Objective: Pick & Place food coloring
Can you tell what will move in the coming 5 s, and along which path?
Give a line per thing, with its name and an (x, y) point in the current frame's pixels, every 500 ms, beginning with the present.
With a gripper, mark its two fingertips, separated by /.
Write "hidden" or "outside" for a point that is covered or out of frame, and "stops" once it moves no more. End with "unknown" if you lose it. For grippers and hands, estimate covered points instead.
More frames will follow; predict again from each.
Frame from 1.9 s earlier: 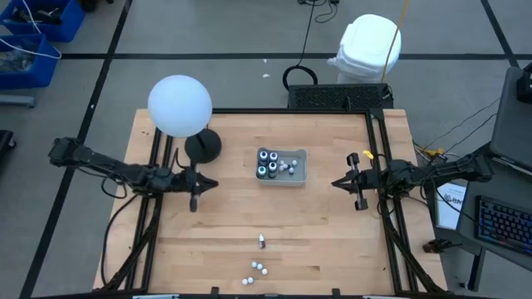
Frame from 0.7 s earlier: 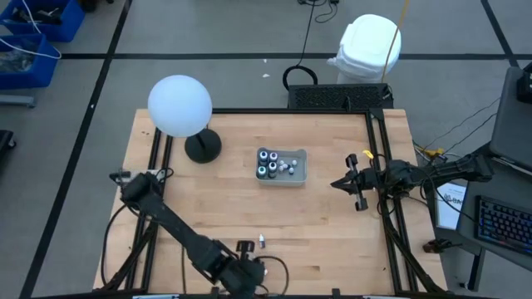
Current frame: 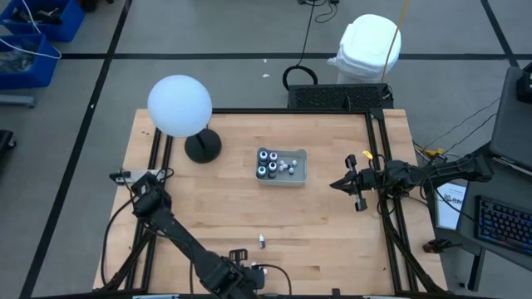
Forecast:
robot's left gripper: (249, 281)/(249, 287) (245, 276)/(245, 291) (243, 272)/(243, 286) (245, 274)/(245, 288) (245, 275)/(245, 289) (248, 277)/(249, 291) (247, 277)/(247, 291) (247, 277)/(247, 290) (245, 280)/(245, 285) (241, 275)/(241, 280) (237, 250)/(237, 255)

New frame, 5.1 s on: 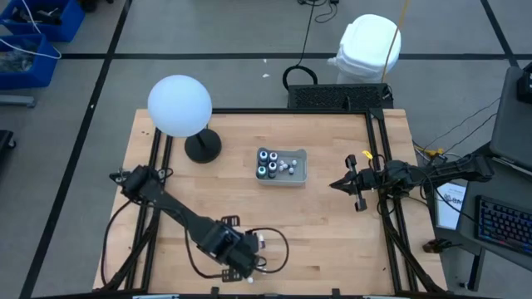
robot's left gripper: (238, 247)/(238, 252) (233, 237)/(233, 242) (241, 223)/(241, 228) (258, 195)/(258, 200) (281, 159)/(280, 163) (280, 127)/(280, 132) (278, 137)/(278, 141) (291, 160)/(291, 164) (291, 157)/(290, 161) (290, 161)/(289, 165) (289, 164)/(288, 168)
robot's right gripper: (330, 186)/(330, 186) (330, 186)/(330, 186) (330, 186)/(330, 186) (329, 185)/(329, 185) (328, 174)/(328, 174) stops

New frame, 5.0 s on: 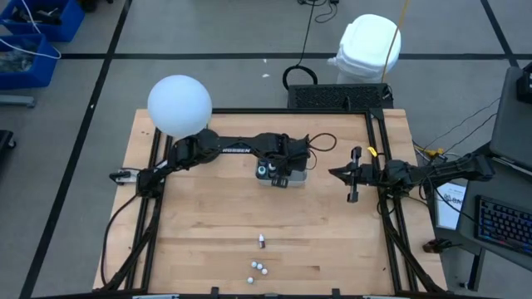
robot's left gripper: (290, 165)/(289, 169) (289, 158)/(288, 162) (287, 152)/(286, 156) (287, 154)/(286, 158) (289, 152)/(287, 160) (292, 148)/(289, 156) (239, 141)/(239, 141) (222, 174)/(222, 174) (213, 184)/(213, 184) (212, 193)/(212, 193) (214, 191)/(214, 191)

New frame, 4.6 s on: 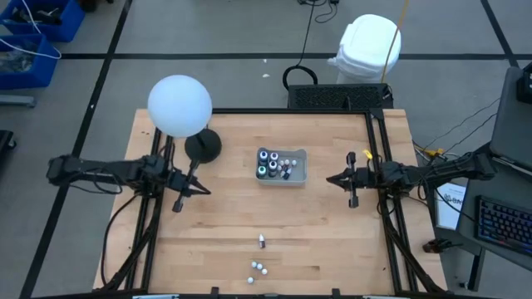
robot's left gripper: (212, 194)/(212, 194) (214, 190)/(214, 190) (216, 182)/(216, 185) (212, 194)/(212, 194) (214, 184)/(213, 187) stops
robot's right gripper: (326, 180)/(326, 180) (327, 179)/(327, 179) (326, 180)/(326, 180) (326, 181)/(326, 181) (321, 188)/(321, 188) (293, 216)/(293, 216) (277, 239)/(277, 239) (274, 252)/(274, 252) (267, 261)/(267, 261) (262, 267)/(262, 267) (266, 277)/(263, 272)

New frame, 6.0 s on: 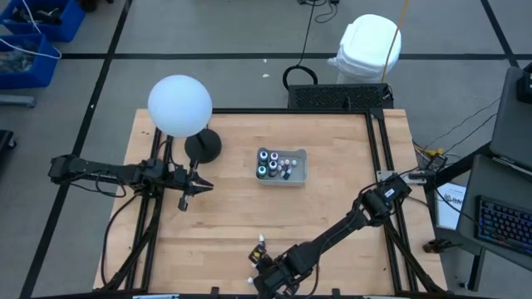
robot's left gripper: (215, 187)/(214, 189) (215, 187)/(214, 189) (215, 187)/(214, 189) (215, 187)/(214, 190) (215, 187)/(214, 190) (215, 187)/(214, 190) (215, 187)/(214, 190) (216, 182)/(215, 185) (216, 178)/(216, 180) stops
robot's right gripper: (267, 278)/(261, 271) (267, 277)/(261, 271) (265, 279)/(259, 272) (267, 278)/(262, 273) (266, 277)/(263, 274) (277, 251)/(275, 247) (314, 213)/(314, 209) (326, 199)/(326, 195) (324, 172)/(325, 169) (316, 170)/(316, 166) (310, 165)/(311, 161)

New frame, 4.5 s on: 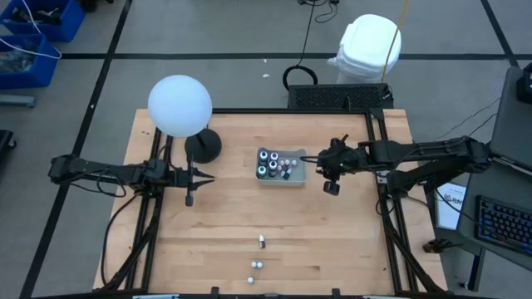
robot's right gripper: (316, 170)/(316, 166) (310, 165)/(311, 161) (297, 156)/(298, 152) (293, 151)/(293, 148) (292, 152)/(292, 148) (289, 157)/(290, 153) (289, 156)/(289, 153) (295, 155)/(296, 151) stops

